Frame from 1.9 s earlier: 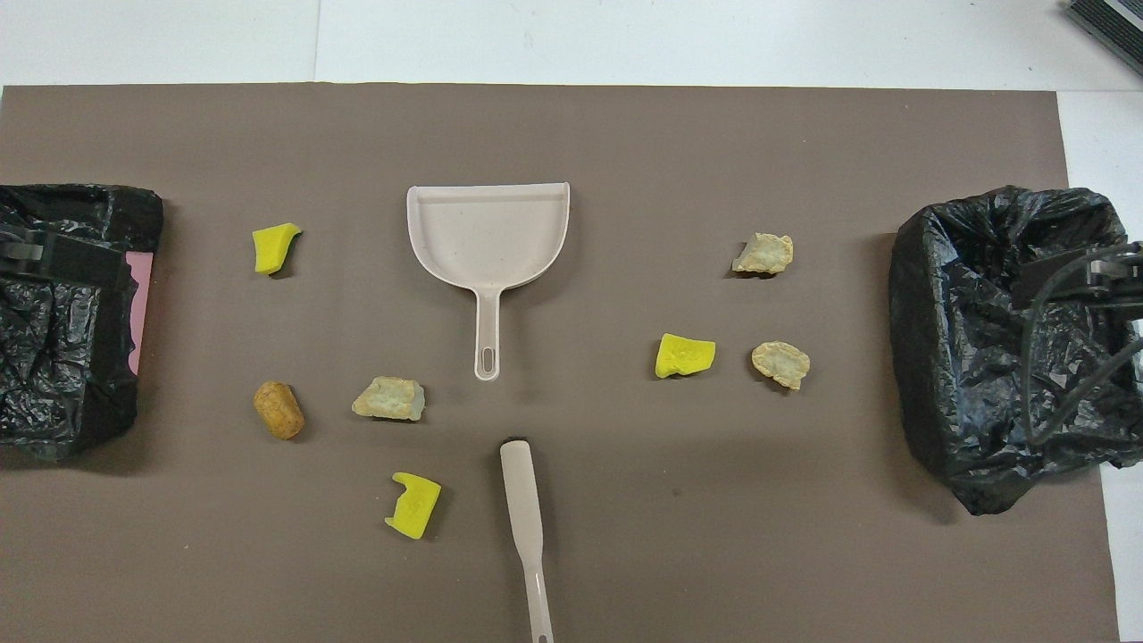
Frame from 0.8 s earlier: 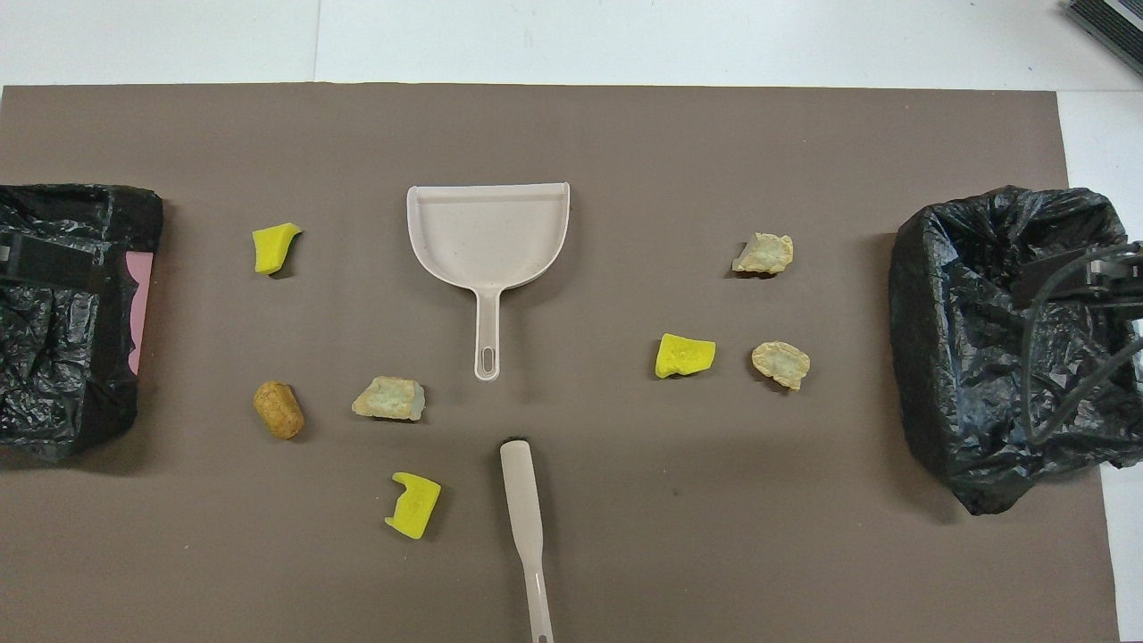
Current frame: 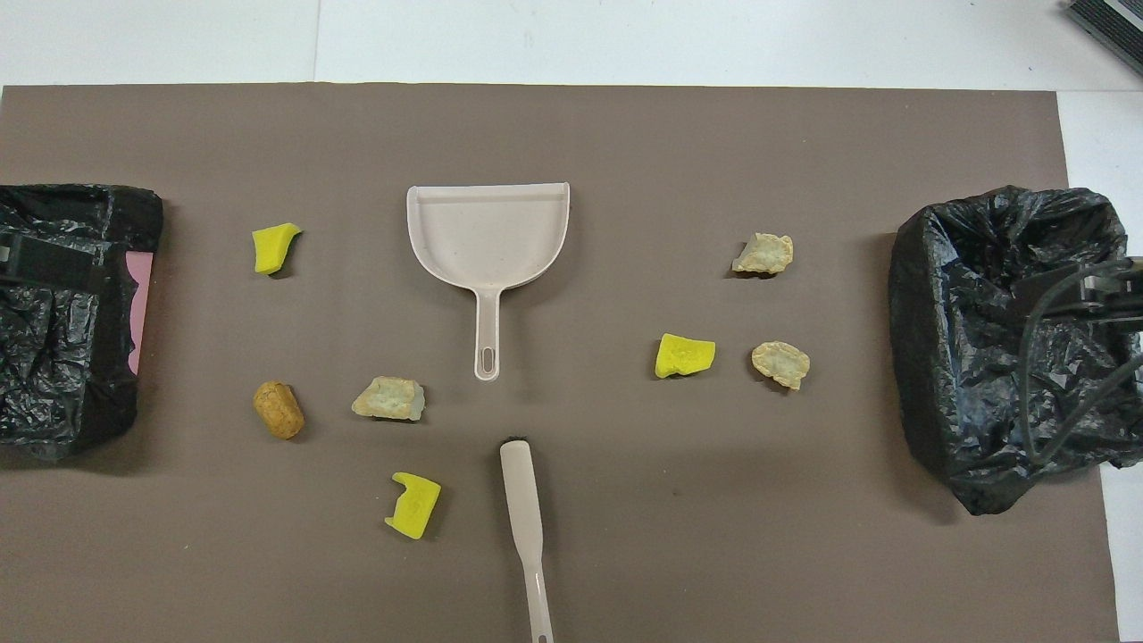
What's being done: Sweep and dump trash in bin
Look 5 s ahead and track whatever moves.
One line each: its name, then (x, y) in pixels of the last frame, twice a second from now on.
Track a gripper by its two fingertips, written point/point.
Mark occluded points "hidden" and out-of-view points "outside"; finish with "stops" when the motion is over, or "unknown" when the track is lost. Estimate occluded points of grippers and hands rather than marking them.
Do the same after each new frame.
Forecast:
beige dustpan: (488, 252) (488, 252) (488, 252) (488, 252) (488, 252) (488, 252) (491, 245) (504, 225) (545, 188) (590, 173) (587, 234)
beige hand brush: (527, 543) (527, 543) (527, 543) (527, 543) (527, 543) (527, 543) (527, 543) (527, 543) (527, 543) (522, 525) (450, 452)
robot's left gripper: (89, 278)/outside (89, 278)/outside (99, 281)/outside (228, 354)/(130, 343) (404, 483)/(320, 473) (471, 540)/(391, 537) (532, 579)/(457, 582) (558, 589)/(495, 592) (560, 602)/(510, 604) (544, 600)/(524, 600) (468, 489)/(447, 490)
robot's right gripper: (1121, 318)/(1016, 311) (1008, 297)/(914, 300) (834, 271)/(755, 284) (705, 277)/(633, 283) (585, 304)/(516, 305) (539, 310)/(472, 311) (520, 324)/(477, 326) (514, 308)/(492, 309) (561, 259)/(537, 261) (653, 234)/(631, 243) (668, 276)/(653, 293)

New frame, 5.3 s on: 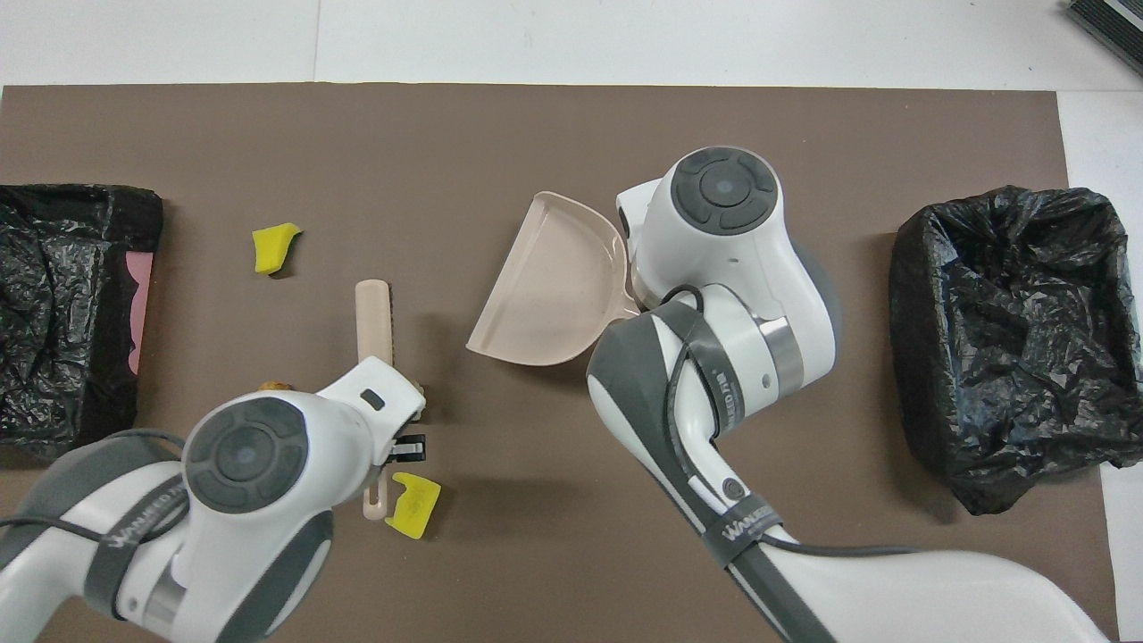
beige dustpan: (568, 289) (577, 374) (588, 422) (580, 428) (578, 423) (577, 417) (576, 413) (569, 407) stops
beige hand brush: (375, 391) (261, 307) (223, 277) (295, 321) (371, 364) (383, 394) (272, 419) (231, 446) (312, 454) (394, 458) (475, 442)
yellow sponge piece: (273, 246) (273, 246) (280, 252) (343, 293) (422, 344) (470, 373) (469, 373) (466, 372) (465, 372) (475, 369) (539, 359)
brown oval nugget: (279, 409) hidden (279, 409) (279, 409) hidden hidden hidden (292, 407) (355, 398) (424, 389) (509, 377)
pale tan rough chunk: (389, 398) (389, 398) (389, 398) (389, 398) (412, 417) (436, 438) (436, 438) (436, 438) (436, 438) (446, 439) (507, 450)
robot's left gripper: (383, 445)/(361, 447) (242, 347)/(221, 347) (197, 328)/(179, 325) (277, 366)/(259, 360) (369, 453)/(353, 444) (382, 445)/(363, 441) (280, 476)/(258, 480) (233, 508)/(212, 516) (282, 519)/(262, 525) (411, 506)/(392, 509) (492, 497)/(473, 497)
robot's right gripper: (657, 311)/(648, 332) (663, 359)/(663, 382) (677, 395)/(680, 419) (664, 404)/(666, 427) (664, 402)/(664, 425) (662, 396)/(663, 420) (661, 393)/(661, 416) (656, 389)/(656, 412) stops

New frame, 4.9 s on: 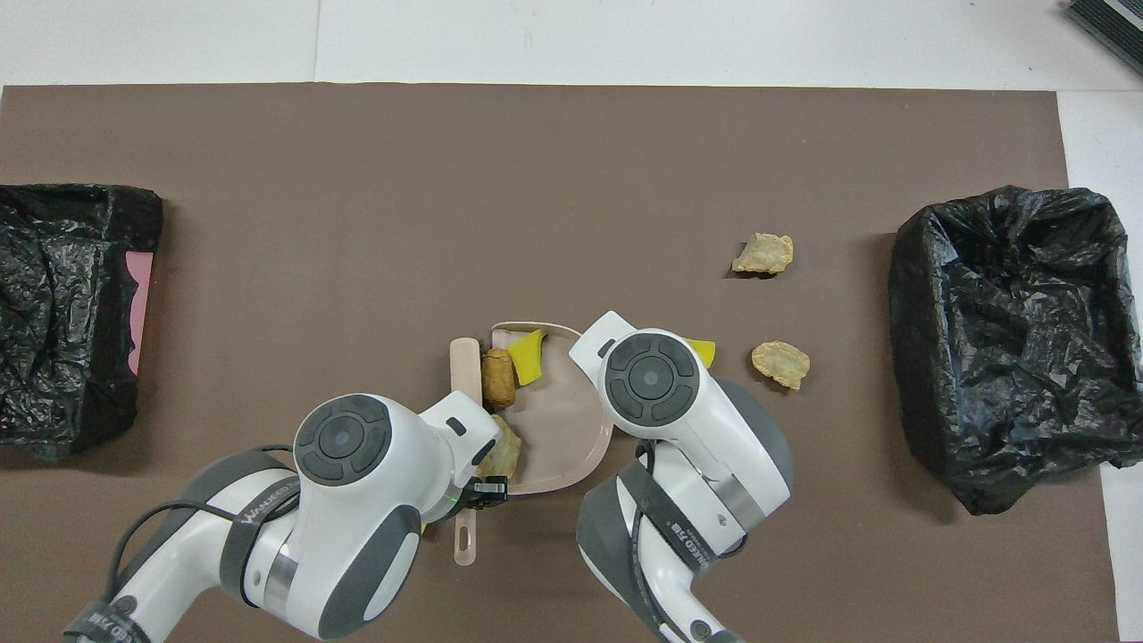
beige dustpan: (563, 407) (563, 407) (563, 407) (563, 407) (563, 407) (563, 406) (566, 402) (570, 383) (575, 353) (595, 344) (630, 330)
beige hand brush: (464, 445) (452, 456) (392, 511) (369, 559) (403, 519) (460, 446) (493, 441) (497, 437) (488, 429) (480, 428) (472, 430)
yellow sponge piece: (527, 355) (554, 364) (554, 364) (554, 364) (554, 364) (556, 364) (566, 364) (576, 350) (580, 323) (601, 311) (637, 296)
notched yellow and green sponge piece: hidden hidden (414, 505) (417, 502) (441, 478) (503, 426) (529, 421) (536, 410) (534, 394) (532, 392) (524, 398)
brown oval nugget: (498, 377) (523, 377) (523, 377) (523, 377) (523, 377) (525, 376) (535, 371) (542, 353) (545, 325) (565, 314) (602, 301)
pale tan rough chunk: (498, 448) (509, 448) (500, 443) (500, 443) (510, 440) (552, 430) (576, 426) (583, 409) (586, 385) (609, 375) (649, 362)
robot's left gripper: (477, 497)/(458, 498) (491, 497)/(471, 498) (393, 567)/(371, 572) (399, 625)/(379, 636) (441, 561)/(425, 573) (498, 480)/(481, 490) (524, 490)/(506, 495) (527, 484)/(508, 490) (512, 481)/(493, 485) (499, 485)/(479, 488) (489, 483)/(469, 485)
robot's right gripper: (651, 388)/(651, 411) (651, 389)/(652, 412) (651, 389)/(652, 412) (651, 389)/(652, 412) (651, 389)/(652, 412) (651, 389)/(652, 412) (660, 385)/(660, 407) (657, 371)/(656, 393) (668, 347)/(667, 369) (676, 338)/(675, 361) (731, 311)/(732, 334)

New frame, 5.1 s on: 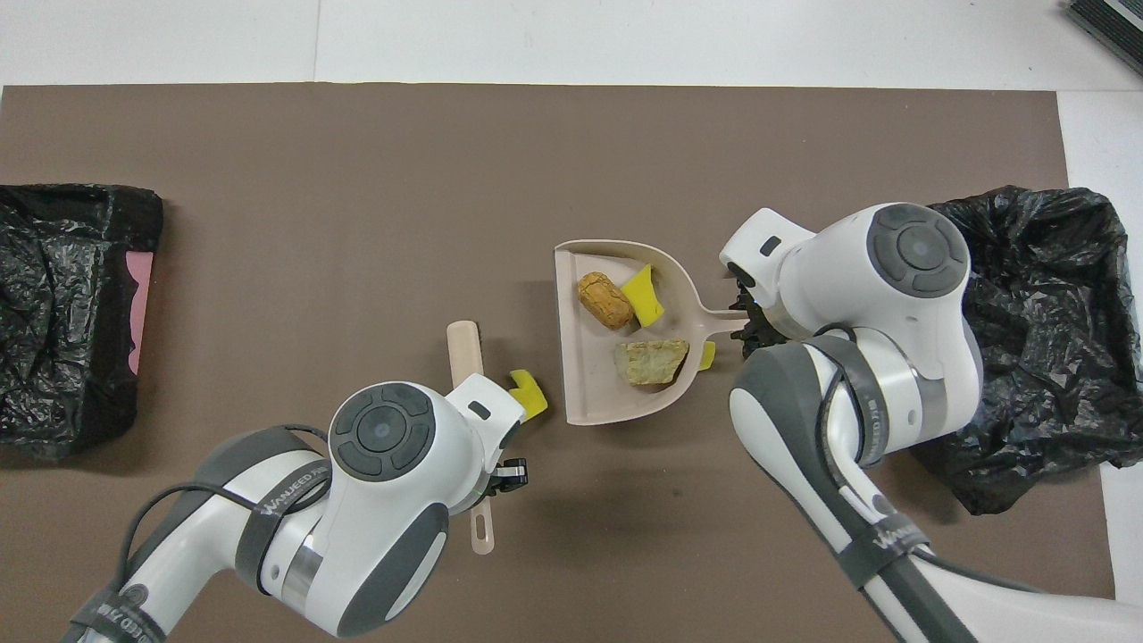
beige dustpan: (634, 329) (642, 335) (625, 352) (598, 374) (599, 388) (620, 394) (607, 384) (636, 345) (733, 300) (879, 290) (1050, 327)
beige hand brush: (471, 430) (472, 462) (455, 466) (430, 454) (432, 458) (437, 449) (450, 457) (470, 481) (533, 545) (539, 561) (541, 559)
yellow sponge piece: (641, 295) (650, 301) (630, 317) (604, 338) (606, 353) (628, 362) (616, 352) (649, 316) (741, 270) (884, 259) (1059, 291)
notched yellow and green sponge piece: (523, 398) (506, 403) (505, 404) (503, 406) (520, 411) (567, 421) (554, 407) (583, 373) (674, 333) (817, 325) (991, 358)
brown oval nugget: (605, 300) (613, 308) (595, 327) (568, 346) (570, 357) (593, 366) (580, 352) (613, 316) (702, 270) (842, 259) (1012, 292)
pale tan rough chunk: (654, 361) (663, 368) (645, 382) (615, 402) (612, 417) (631, 423) (618, 413) (650, 378) (746, 336) (884, 327) (1056, 360)
robot's left gripper: (489, 484)/(469, 487) (512, 555)/(492, 557) (463, 503)/(444, 508) (440, 509)/(421, 511) (444, 510)/(425, 512) (449, 500)/(430, 501) (461, 509)/(442, 510) (482, 526)/(462, 528) (547, 615)/(528, 616) (553, 629)/(533, 631) (575, 609)/(533, 614)
robot's right gripper: (737, 309)/(738, 332) (741, 313)/(743, 335) (730, 320)/(734, 343) (693, 348)/(696, 370) (695, 372)/(695, 395) (715, 380)/(715, 402) (702, 376)/(700, 398) (736, 334)/(735, 357) (843, 290)/(844, 314) (990, 275)/(992, 300) outside

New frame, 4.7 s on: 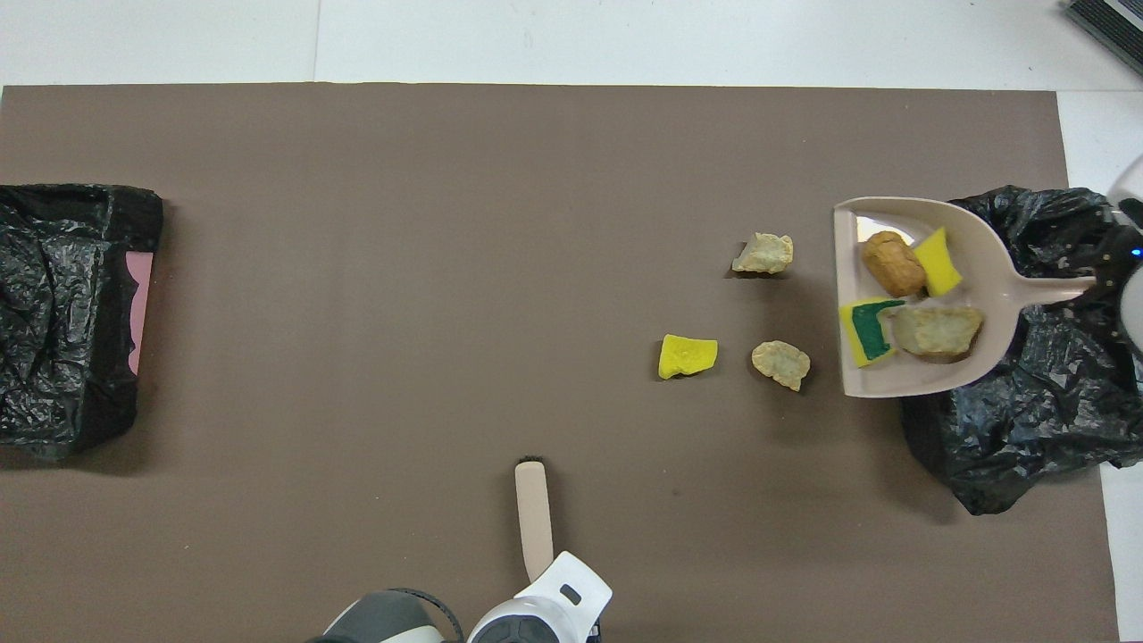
beige dustpan: (934, 295) (1097, 340) (1129, 350) (1136, 349) (1134, 347) (1061, 320) (912, 291) (778, 274) (679, 266) (600, 268) (541, 267)
yellow sponge piece: (936, 263) (1106, 302) hidden (1093, 323) (1092, 326) hidden hidden hidden (1095, 325) stops
notched yellow and green sponge piece: (870, 329) (1041, 370) (1095, 384) (1050, 396) (1049, 396) (1054, 395) hidden hidden (1054, 395) stops
brown oval nugget: (893, 263) (1061, 305) (1111, 324) (1062, 333) (1047, 336) hidden hidden hidden (1047, 336) stops
pale tan rough chunk: (936, 330) (1104, 372) (1133, 387) (1088, 417) (1089, 426) (1094, 425) hidden hidden (1095, 425) stops
robot's left gripper: (555, 627)/(536, 629) (585, 566)/(522, 572) (469, 402)/(388, 395) (318, 317)/(219, 302) (128, 310)/(18, 291) (105, 311)/outside (101, 309)/outside stops
robot's right gripper: (1051, 278)/(1054, 304) outside outside outside outside outside (1041, 302)/(1033, 328) (862, 330)/(846, 348) (736, 341)/(714, 349) (620, 348)/(597, 351) (557, 338)/(528, 339)

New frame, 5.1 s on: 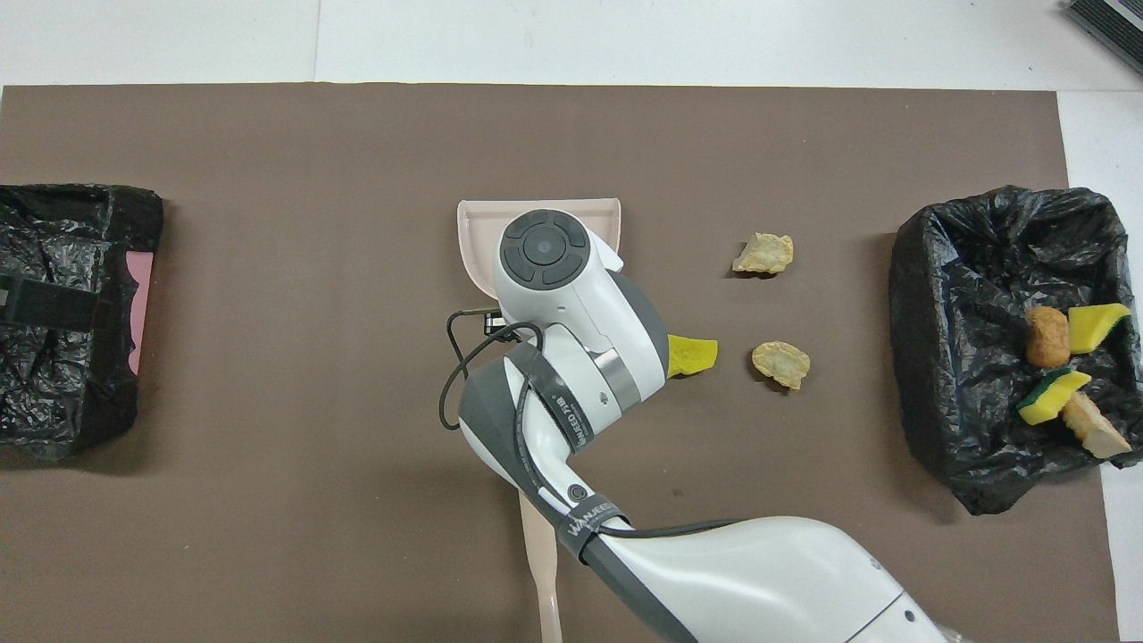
beige hand brush: (541, 559) (541, 559) (541, 559) (541, 559) (541, 559) (541, 559) (558, 566) (574, 563) (630, 527) (706, 472) (795, 416)
robot's left gripper: (95, 312)/outside (95, 312)/outside (95, 312)/outside (95, 312)/outside (95, 312)/outside (95, 312)/outside (95, 312)/outside (101, 314)/outside (259, 259)/(162, 242) (446, 275)/(366, 261) (544, 307)/(474, 299)
robot's right gripper: (561, 337)/(527, 338) (589, 349)/(520, 350) (588, 446)/(515, 452) (585, 547)/(513, 553) (591, 612)/(522, 616) (580, 629)/(529, 633) (574, 641)/outside outside (627, 619)/(606, 618) (717, 538)/(696, 536) (815, 477)/(794, 477)

